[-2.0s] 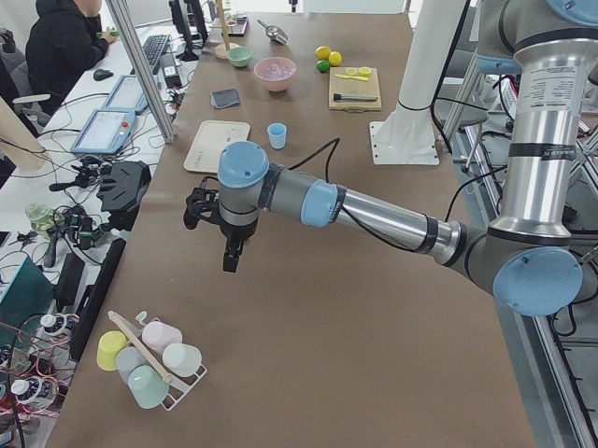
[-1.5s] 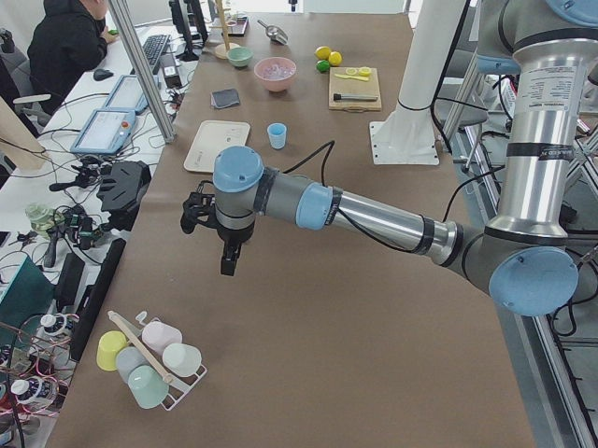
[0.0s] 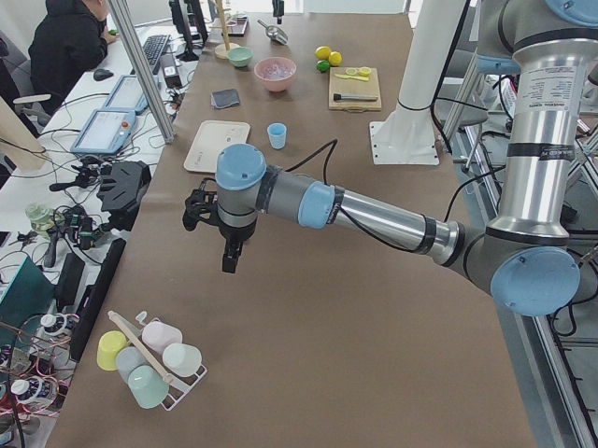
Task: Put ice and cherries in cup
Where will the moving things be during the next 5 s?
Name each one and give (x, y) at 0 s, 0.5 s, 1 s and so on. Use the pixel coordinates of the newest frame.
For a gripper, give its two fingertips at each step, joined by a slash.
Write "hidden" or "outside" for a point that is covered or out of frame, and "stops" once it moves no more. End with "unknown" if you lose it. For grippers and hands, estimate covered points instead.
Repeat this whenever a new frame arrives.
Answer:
robot's right gripper: (280, 25)/(276, 18) (285, 57)/(279, 50) (288, 70)/(282, 63) (283, 73)/(277, 65) (278, 76)/(271, 68) (277, 77)/(271, 69) (279, 78)/(273, 69) (280, 78)/(275, 71) (279, 77)/(277, 74) (279, 75)/(276, 72) (275, 68)/(273, 65)

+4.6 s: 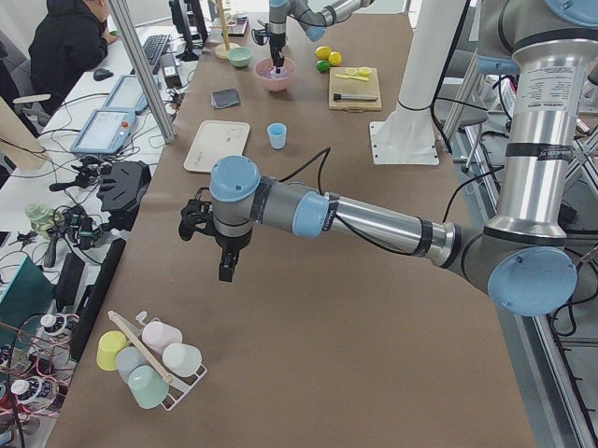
clear ice cube: (278, 71) (272, 70) (271, 80) (275, 108) (278, 124) hidden hidden hidden hidden hidden hidden
robot's right gripper: (278, 74)/(276, 70) (274, 66)/(272, 63) (268, 83)/(267, 80) (274, 118)/(273, 114) (276, 128)/(275, 123) (275, 128)/(273, 124) (269, 127)/(267, 118) (257, 98)/(255, 87) (263, 72)/(260, 64) (274, 78)/(270, 68) (276, 78)/(271, 69)

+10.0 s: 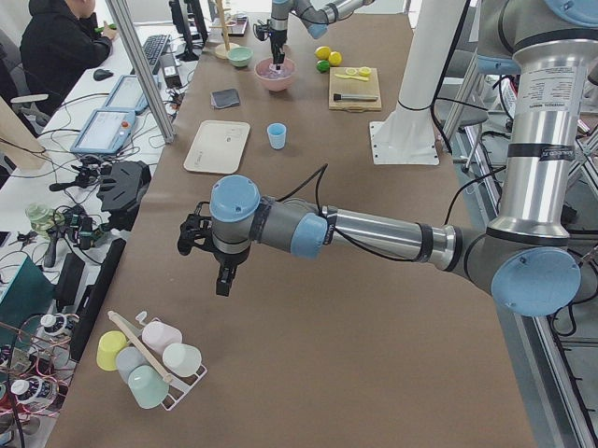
clear ice cube: (274, 67) (268, 79) (265, 94) (267, 113) (269, 124) (270, 124) hidden hidden hidden hidden hidden
robot's left gripper: (225, 289)/(234, 256) (225, 289)/(234, 256) (224, 288)/(234, 256) (224, 288)/(234, 256) (224, 289)/(234, 256) (224, 288)/(233, 255) (222, 287)/(231, 255) (211, 276)/(223, 246) (197, 261)/(211, 234) (202, 239)/(216, 215) (210, 224)/(225, 203)
robot's right gripper: (278, 70)/(275, 66) (275, 71)/(273, 66) (266, 103)/(265, 97) (268, 124)/(267, 118) (272, 129)/(272, 122) (274, 128)/(273, 120) (274, 124)/(272, 112) (250, 69)/(248, 61) (250, 18)/(246, 13) (279, 2)/outside outside

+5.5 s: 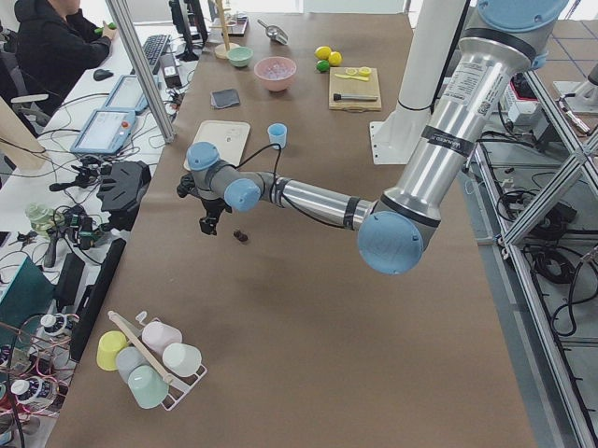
dark red cherries: (240, 236) (240, 236) (240, 236) (240, 235) (238, 230) (236, 226) (241, 189) (248, 145) (254, 105) hidden hidden
robot's left gripper: (214, 233)/(229, 213) (223, 237)/(237, 218) (231, 238)/(244, 221) (232, 241)/(244, 225) (234, 240)/(242, 229) (234, 231)/(236, 227) (222, 177)/(225, 174) (238, 121)/(240, 118) (249, 107)/(250, 104) (255, 111)/(257, 108) (257, 128)/(259, 126)

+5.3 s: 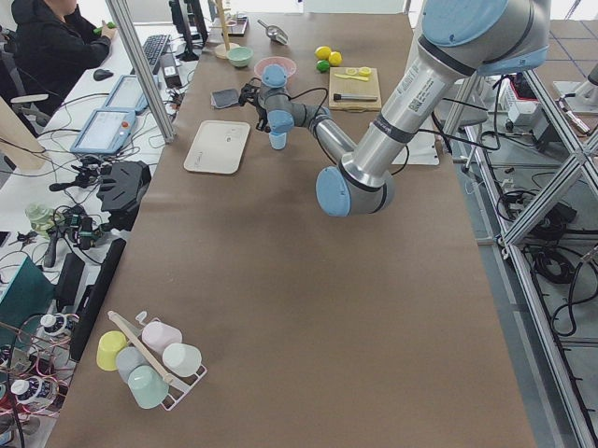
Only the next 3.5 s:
robot's left gripper: (261, 129)/(263, 126) (268, 124)/(270, 121) (271, 127)/(273, 122) (252, 135)/(259, 116) (206, 173)/(215, 151) (183, 217)/(196, 194) (178, 253)/(193, 228) (190, 268)/(205, 242)

